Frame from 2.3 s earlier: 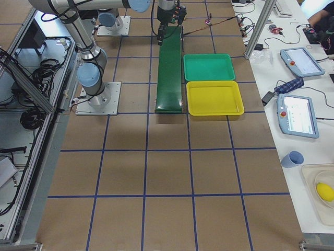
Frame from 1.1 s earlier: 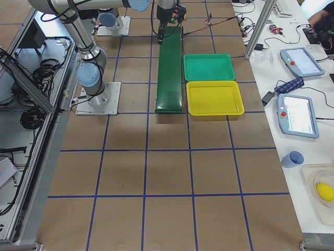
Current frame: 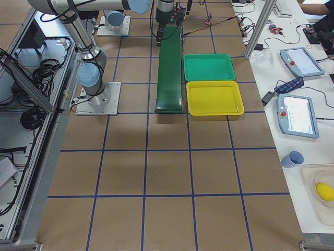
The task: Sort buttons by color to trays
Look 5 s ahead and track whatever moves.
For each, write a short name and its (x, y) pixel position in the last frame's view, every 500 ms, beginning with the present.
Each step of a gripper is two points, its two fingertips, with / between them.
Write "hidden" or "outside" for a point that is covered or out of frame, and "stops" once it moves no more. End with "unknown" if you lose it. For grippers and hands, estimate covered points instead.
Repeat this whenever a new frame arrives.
robot's left gripper: (188, 10)/(187, 15) (186, 13)/(184, 17) (185, 15)/(183, 20) (183, 16)/(181, 21) (182, 15)/(180, 20) (181, 16)/(180, 19) (184, 14)/(183, 16) (188, 13)/(187, 15) (180, 21)/(181, 23) (171, 27)/(172, 30) (170, 26)/(172, 32)

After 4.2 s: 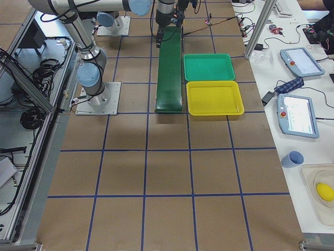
yellow-capped push button: hidden hidden hidden (171, 34) (171, 36) (171, 37) (171, 39) (171, 40) (171, 42) (171, 44) (171, 47)
robot's left gripper: (177, 23)/(177, 26) (170, 28)/(171, 31) (172, 23)/(174, 29) (178, 11)/(178, 16) (180, 10)/(180, 14) (181, 14)/(180, 18) (179, 17)/(178, 20) (180, 13)/(179, 16) (176, 21)/(171, 22) (173, 29)/(167, 29) (172, 32)/(166, 32)
robot's right gripper: (161, 38)/(158, 47) (161, 38)/(159, 48) (161, 38)/(159, 48) (161, 38)/(158, 47) (161, 38)/(158, 48) (159, 41)/(156, 51) (159, 41)/(156, 51) (162, 41)/(159, 51) (162, 43)/(159, 53) (165, 47)/(163, 57) (167, 51)/(165, 60)

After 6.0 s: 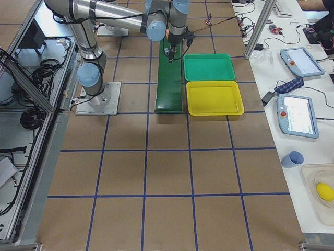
yellow-capped push button: (170, 51) (170, 53) (170, 55) (170, 57) (170, 60) (176, 62) (183, 64) (189, 71) (197, 86) (203, 99) (203, 101)
orange cylinder with white print: (169, 34) (169, 37) (170, 39) hidden hidden hidden hidden (169, 49) (169, 50) (169, 51) hidden
robot's left gripper: (179, 10)/(170, 14) (170, 14)/(164, 17) (170, 16)/(165, 20) (171, 19)/(168, 21) (173, 16)/(172, 18) (170, 25)/(170, 27) (166, 30)/(166, 33) (170, 26)/(170, 32) (172, 14)/(174, 19) (172, 9)/(174, 14) (172, 10)/(173, 15)
robot's right gripper: (172, 53)/(170, 63) (174, 51)/(172, 61) (176, 50)/(175, 59) (174, 50)/(173, 59) (172, 53)/(171, 62) (171, 58)/(171, 63) (179, 58)/(179, 62) (192, 69)/(192, 73) (202, 86)/(202, 90) (205, 97)/(205, 101) (205, 94)/(206, 103)

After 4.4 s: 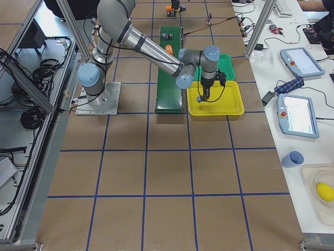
green-capped push button: (167, 36) (167, 38) (167, 40) (167, 42) (167, 44) (167, 46) (166, 48) (166, 50) (166, 52) (166, 54) (166, 56)
orange cylinder with white print: (169, 51) hidden hidden hidden hidden hidden (169, 64) (169, 66) (169, 68) (169, 71) (169, 73)
robot's left gripper: (172, 9)/(174, 14) (172, 10)/(173, 15) (171, 10)/(173, 15) (170, 13)/(172, 17) (172, 13)/(172, 16) (174, 15)/(174, 17) (173, 24)/(173, 26) (173, 29)/(172, 32) (175, 18)/(176, 24) (175, 5)/(177, 10) (174, 3)/(175, 7)
robot's right gripper: (205, 97)/(205, 101) (205, 95)/(206, 103) (205, 91)/(205, 102) (197, 75)/(197, 86) (184, 58)/(185, 70) (179, 58)/(180, 69) (177, 53)/(177, 64) (175, 50)/(176, 60) (175, 50)/(176, 60) (177, 49)/(177, 58) (175, 49)/(174, 58)

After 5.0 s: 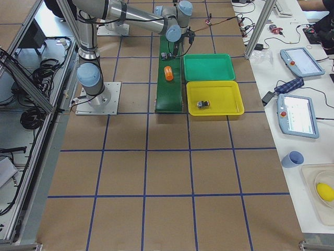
green-capped push button: (166, 56) (167, 58) (167, 58) (176, 57) (189, 59) (194, 66) (199, 73) stops
green-capped push button: hidden hidden hidden hidden (172, 45) (172, 47) (172, 49) (172, 51) (172, 53) (172, 55) (172, 56)
orange cylinder with white print: (169, 73) (169, 76) (169, 78) (168, 80) (168, 83) (168, 85) (168, 88) (168, 90) (168, 93) (168, 95) (168, 98)
plain orange cylinder: hidden (171, 8) (171, 8) (171, 7) hidden hidden (170, 29) hidden hidden hidden hidden
robot's left gripper: (174, 3)/(175, 7) (172, 5)/(172, 10) (171, 9)/(171, 11) (175, 9)/(174, 12) (175, 20)/(171, 22) (172, 26)/(166, 27) (172, 28)/(166, 29) (175, 21)/(165, 25) (177, 11)/(169, 16) (182, 2)/(179, 8) outside/(185, 5)
robot's right gripper: (175, 49)/(173, 58) (170, 53)/(169, 62) (168, 59)/(167, 63) (178, 55)/(177, 59) (195, 62)/(195, 66) (200, 68)/(200, 72) (203, 65)/(202, 74) (194, 56)/(193, 66) (181, 54)/(179, 63) (177, 51)/(175, 61) (176, 53)/(174, 63)

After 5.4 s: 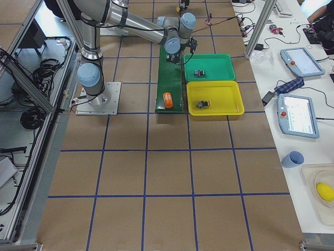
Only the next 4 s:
green-capped push button: (172, 58) (175, 57) (179, 56) (183, 56) (191, 59) (199, 62) (201, 67) stops
orange cylinder with white print: (168, 100) (167, 104) (167, 107) (167, 111) (170, 121) (172, 132) stops
plain orange cylinder: hidden hidden hidden (169, 45) (169, 46) (169, 48) (169, 50) (169, 51) (169, 53)
robot's left gripper: (182, 4)/(185, 9) (182, 9)/(184, 12) (182, 6)/(183, 9) (181, 14)/(181, 16) (177, 26)/(177, 29) (176, 25)/(177, 31) (177, 11)/(177, 17) outside/(167, 2) outside
robot's right gripper: (177, 53)/(174, 63) (176, 55)/(174, 64) (176, 59)/(175, 63) (189, 54)/(188, 58) (202, 57)/(202, 61) (204, 60)/(204, 64) (205, 56)/(203, 66) (203, 53)/(201, 64) (191, 50)/(189, 60)

